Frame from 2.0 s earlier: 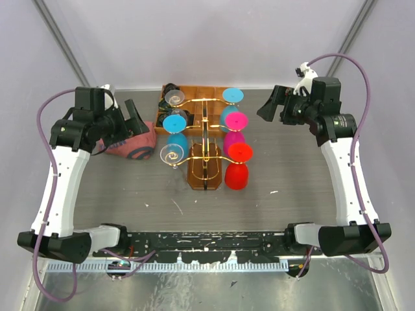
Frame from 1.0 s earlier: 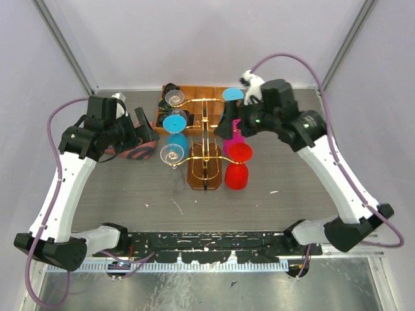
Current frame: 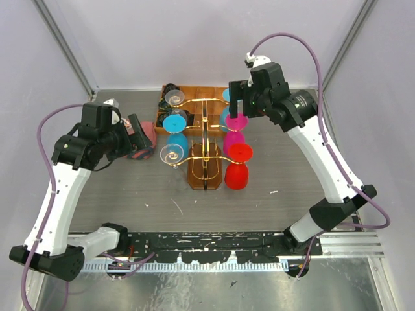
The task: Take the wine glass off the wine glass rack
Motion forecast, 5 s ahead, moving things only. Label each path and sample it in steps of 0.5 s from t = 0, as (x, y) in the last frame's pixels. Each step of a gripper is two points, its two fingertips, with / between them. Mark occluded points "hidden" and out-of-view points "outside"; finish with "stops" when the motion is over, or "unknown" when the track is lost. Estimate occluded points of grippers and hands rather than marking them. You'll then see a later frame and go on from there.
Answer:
orange wooden compartment tray: (194, 111) (194, 111) (194, 111) (194, 111) (194, 111) (194, 111) (156, 108) (127, 114) stops
red printed cloth: (128, 139) (128, 139) (128, 139) (128, 139) (128, 139) (128, 139) (96, 150) (80, 164) stops
robot's left gripper: (128, 151)/(150, 142) (126, 154)/(148, 146) (124, 153)/(147, 146) (126, 131)/(145, 121) (148, 103)/(166, 96) (144, 111)/(162, 106) (110, 121)/(126, 111) (86, 128)/(101, 117) (99, 130)/(115, 119) (118, 144)/(136, 134) (115, 146)/(133, 137)
robot's right gripper: (231, 109)/(256, 106) (252, 107)/(268, 110) (244, 104)/(262, 107) (248, 118)/(267, 121) (254, 122)/(273, 123) (250, 125)/(269, 124) (250, 128)/(268, 128) (249, 132)/(266, 132) (251, 133)/(269, 133) (256, 139)/(275, 138) (253, 136)/(271, 136)

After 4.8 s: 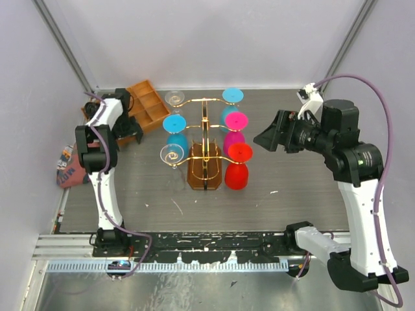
light blue wine glass: (230, 111) (230, 111) (230, 111) (230, 111) (235, 105) (237, 103) (234, 105) (228, 100) (247, 87) (293, 91) (316, 103)
robot's left gripper: (118, 150)/(136, 142) (124, 146)/(141, 133) (117, 157)/(136, 143) (116, 162)/(137, 150) (116, 163)/(137, 152) (115, 165)/(136, 154) (114, 166)/(136, 155) (115, 168)/(136, 157) (114, 168)/(136, 158) (113, 168)/(135, 158) (115, 172)/(137, 162)
robot's right gripper: (255, 138)/(274, 138) (250, 115)/(262, 116) (247, 96)/(257, 99) (239, 94)/(246, 98) (235, 95)/(237, 96) (236, 92)/(236, 92) (242, 95)/(242, 95) (230, 87)/(230, 87) (245, 71)/(245, 71) (279, 83)/(279, 83) (290, 107)/(290, 107)

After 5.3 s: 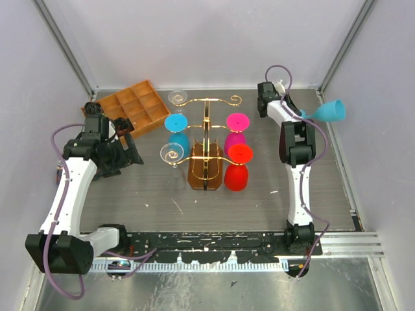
light blue wine glass: (324, 112) (327, 114) (321, 114) (312, 113) stops
robot's right gripper: (301, 114)/(302, 114) (307, 122)/(307, 121) (301, 120)/(302, 120) (295, 124)/(301, 120) (279, 123)/(292, 119) (269, 137)/(283, 137) (264, 133)/(271, 136) (256, 99)/(260, 102) (248, 118)/(253, 122) (243, 124)/(245, 125) (241, 123)/(243, 124)

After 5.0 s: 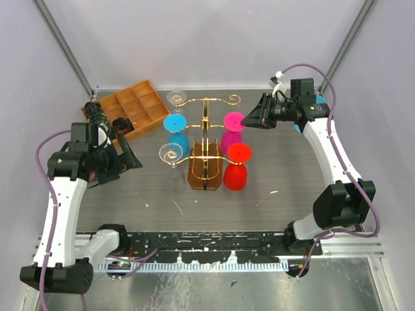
pink wine glass: (233, 134) (237, 133) (242, 131) (245, 128) (246, 127) (246, 123) (255, 110) (275, 93) (289, 88) (294, 90) (313, 94)
red wine glass: (237, 167) (237, 167) (238, 168) (239, 167) (244, 167) (247, 165) stops
robot's left gripper: (120, 176)/(140, 165) (120, 179)/(141, 167) (121, 180)/(142, 169) (121, 180)/(142, 169) (122, 180)/(143, 169) (123, 179)/(143, 168) (122, 180)/(143, 169) (123, 179)/(143, 168) (125, 176)/(145, 165) (127, 181)/(147, 170) (130, 181)/(150, 170)
robot's right gripper: (241, 123)/(243, 124) (242, 121)/(244, 122) (240, 118)/(243, 119) (238, 119)/(238, 119) (247, 122)/(247, 122) (237, 115)/(238, 115) (261, 100)/(261, 100) (266, 84)/(266, 84) (271, 79)/(272, 79) (278, 98)/(278, 98) (294, 100)/(296, 98)

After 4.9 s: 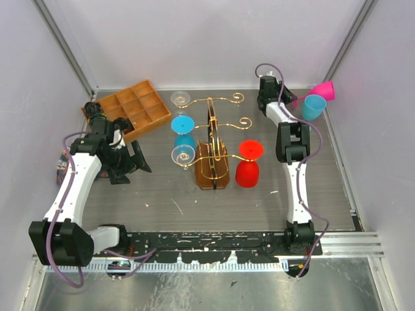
pink wine glass: (314, 94) (311, 93) (307, 93) (305, 95) (299, 95) stops
robot's right gripper: (293, 99)/(295, 97) (294, 105)/(295, 104) (291, 108)/(293, 105) (288, 109)/(291, 106) (275, 109)/(284, 102) (250, 116)/(263, 111) (267, 89)/(271, 90) (262, 117)/(267, 118) (258, 142)/(263, 144) (258, 148)/(263, 150) (256, 151)/(257, 151)

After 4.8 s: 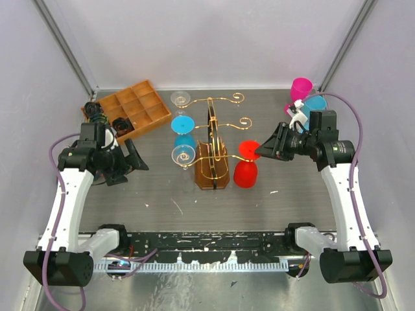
red wine glass: (247, 165) (253, 158) (258, 158) (258, 160) (252, 164) (246, 155) (264, 140) (296, 103) (284, 67) (292, 55) (294, 55)
robot's right gripper: (256, 151)/(260, 153) (256, 148)/(257, 148) (260, 149)/(261, 149) (259, 152)/(260, 153) (255, 156)/(256, 157) (250, 145)/(250, 146) (266, 130)/(266, 131) (288, 94)/(289, 94) (260, 72)/(261, 72) (267, 66)/(268, 65) (274, 69)/(274, 69)

